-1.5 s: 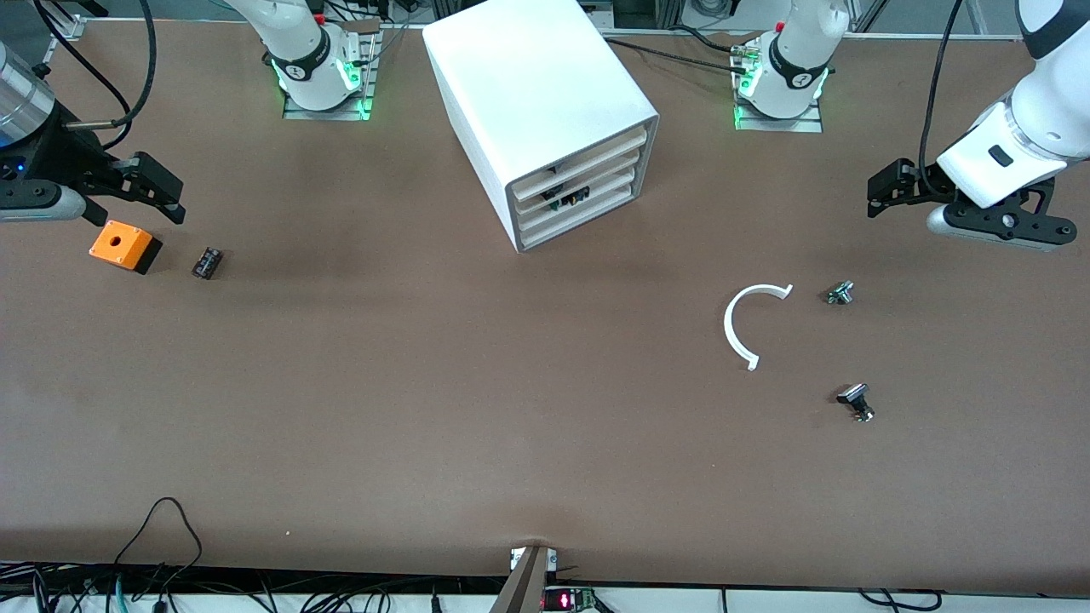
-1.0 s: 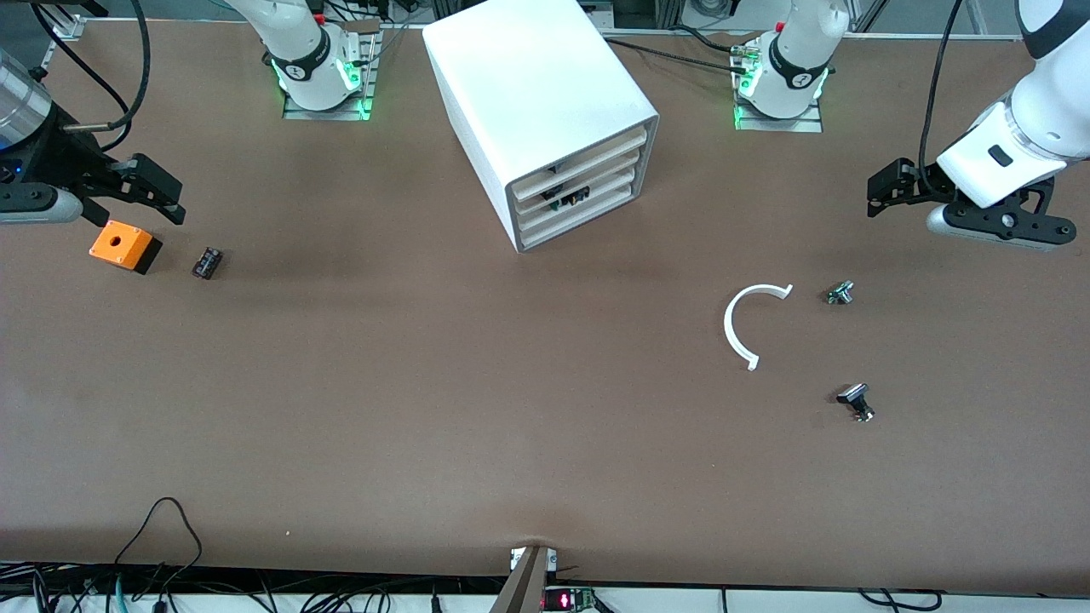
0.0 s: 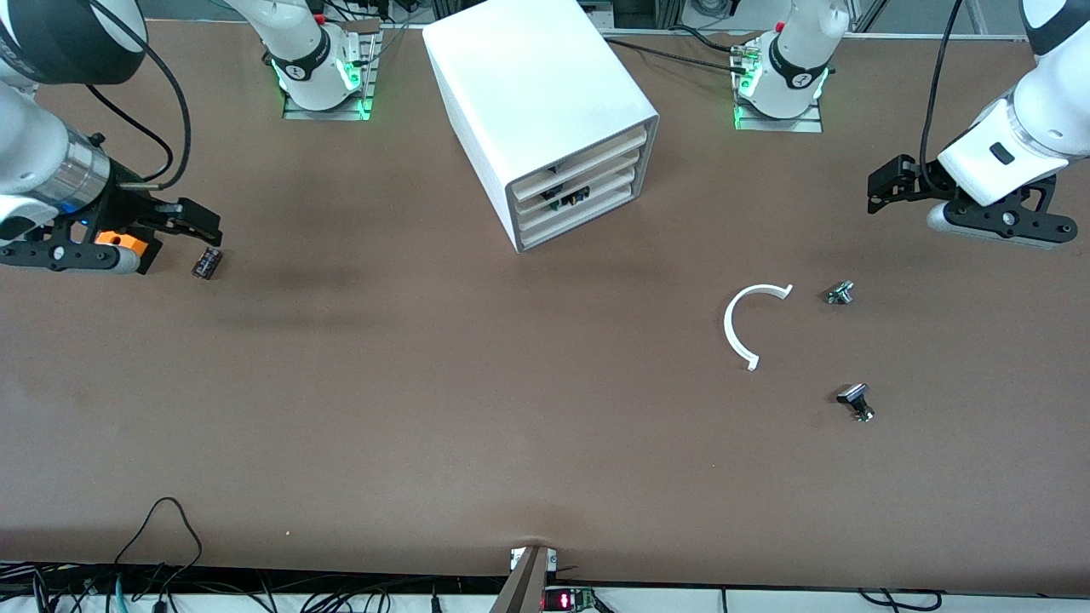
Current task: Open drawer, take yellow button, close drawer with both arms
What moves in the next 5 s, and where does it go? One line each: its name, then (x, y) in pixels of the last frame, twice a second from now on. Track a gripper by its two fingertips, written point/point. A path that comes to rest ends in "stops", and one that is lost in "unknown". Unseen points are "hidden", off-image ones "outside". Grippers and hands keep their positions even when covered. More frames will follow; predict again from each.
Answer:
robot's left gripper: (872, 208)/(938, 220) (867, 213)/(932, 225) (817, 175)/(871, 195) (756, 148)/(793, 181) (654, 179)/(674, 216) (608, 197)/(617, 225) (607, 195)/(610, 217) (608, 178)/(610, 199) (610, 160)/(611, 181) (595, 141)/(595, 158) (592, 144)/(593, 147)
robot's right gripper: (155, 238)/(217, 241) (196, 238)/(256, 245) (215, 238)/(275, 247) (249, 245)/(307, 255) (256, 249)/(313, 260) (275, 250)/(333, 261) (273, 254)/(331, 266) (272, 255)/(329, 267) stops

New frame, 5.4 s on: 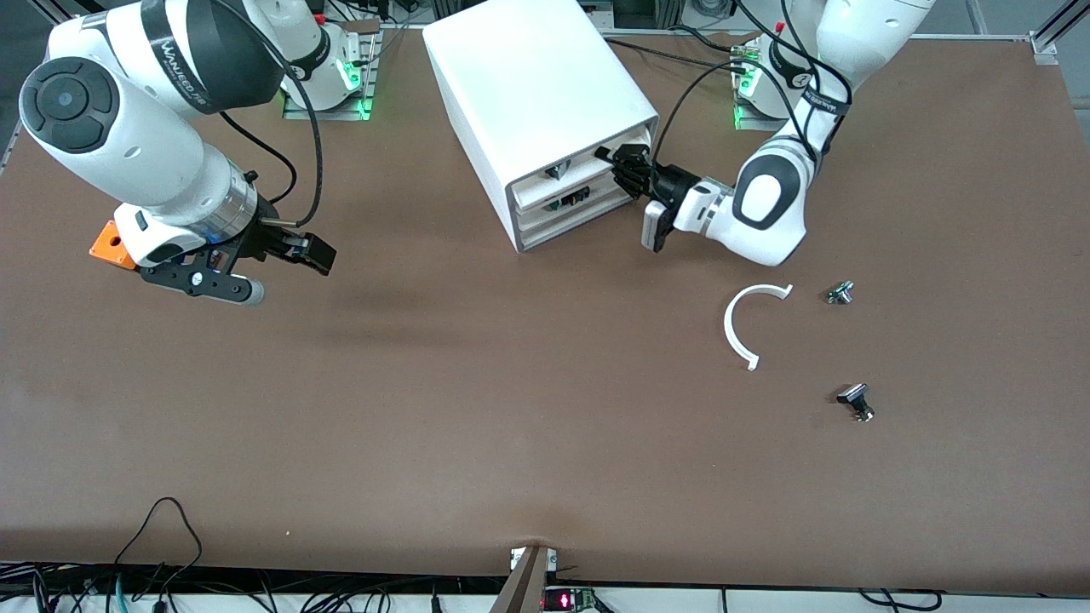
white top drawer: (560, 123) (588, 175) (590, 180) (592, 185) stops
yellow button with blue-black body: hidden (591, 208) (595, 213) (598, 217) (601, 221) (601, 221) hidden hidden hidden (577, 231) (501, 259)
robot's left gripper: (596, 151)/(596, 153) (623, 203)/(623, 205) (632, 218)/(632, 221) (635, 217)/(634, 226) (655, 210)/(658, 235) (739, 207)/(768, 232) (815, 216)/(867, 238) (852, 265)/(913, 282) (866, 289)/(932, 301) (878, 260)/(941, 263) (863, 251)/(927, 256)
robot's right gripper: (266, 256)/(324, 269) (264, 257)/(323, 270) (282, 262)/(340, 276) (351, 259)/(407, 277) (442, 253)/(493, 279) (519, 241)/(565, 272) (571, 211)/(614, 241) (576, 215)/(618, 243) (583, 214)/(615, 235) (585, 215)/(600, 225) (545, 236)/(561, 246)

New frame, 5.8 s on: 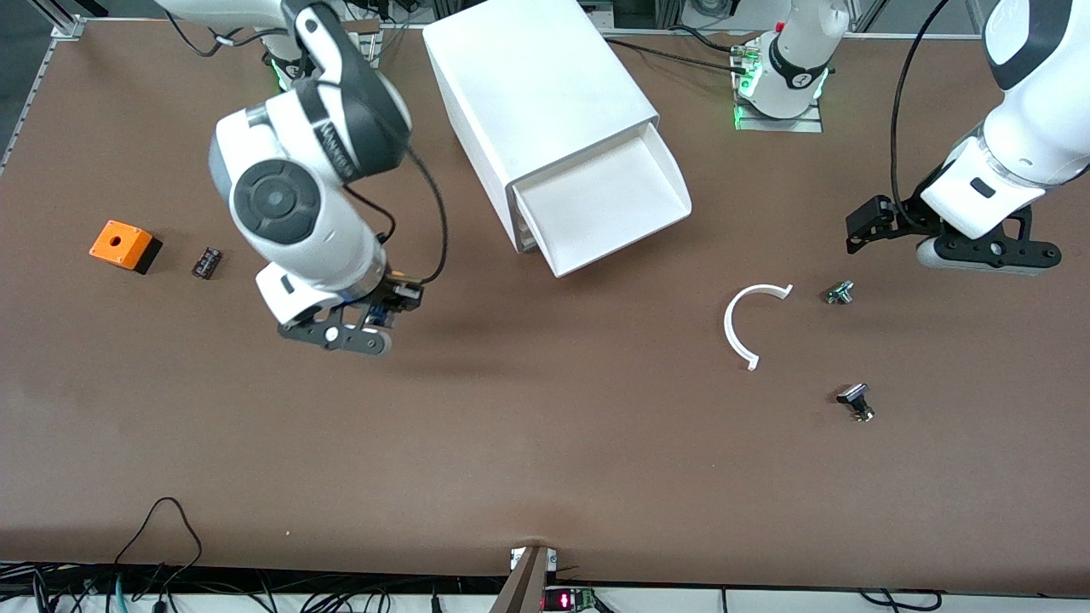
white top drawer: (594, 189) (594, 189) (594, 189) (594, 189) (594, 189) (588, 177) (574, 151) (564, 129) stops
yellow button with blue-black body: (385, 303) (335, 328) (294, 336) (267, 338) stops
robot's left gripper: (850, 248)/(915, 254) (843, 248)/(904, 247) (751, 253)/(805, 241) (663, 280)/(711, 260) (622, 271)/(668, 250) (612, 263)/(658, 242) (579, 213)/(625, 195) (567, 193)/(614, 177) (564, 189)/(612, 174) (579, 203)/(627, 187) (681, 231)/(739, 222)
robot's right gripper: (376, 303)/(396, 307) (328, 338)/(347, 339) (273, 346)/(291, 345) (255, 343)/(271, 341) (256, 346)/(272, 343) (257, 345)/(278, 342) (237, 355)/(281, 348) (217, 347)/(265, 337) (185, 337)/(240, 322) (150, 293)/(212, 283) (115, 232)/(186, 227)

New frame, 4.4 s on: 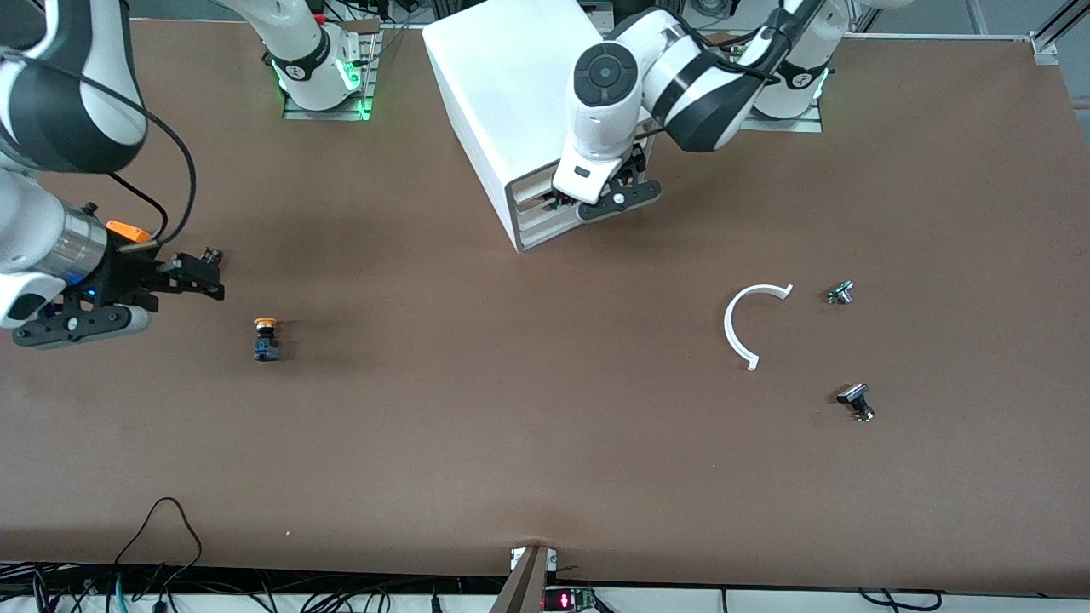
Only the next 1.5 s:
robot's left gripper: (574, 197)/(621, 181) (657, 230)/(712, 219) (792, 240)/(858, 250) (870, 248)/(934, 260)
robot's right gripper: (158, 303)/(218, 293) (118, 243)/(188, 238) (94, 185)/(168, 181) (103, 156)/(177, 153)

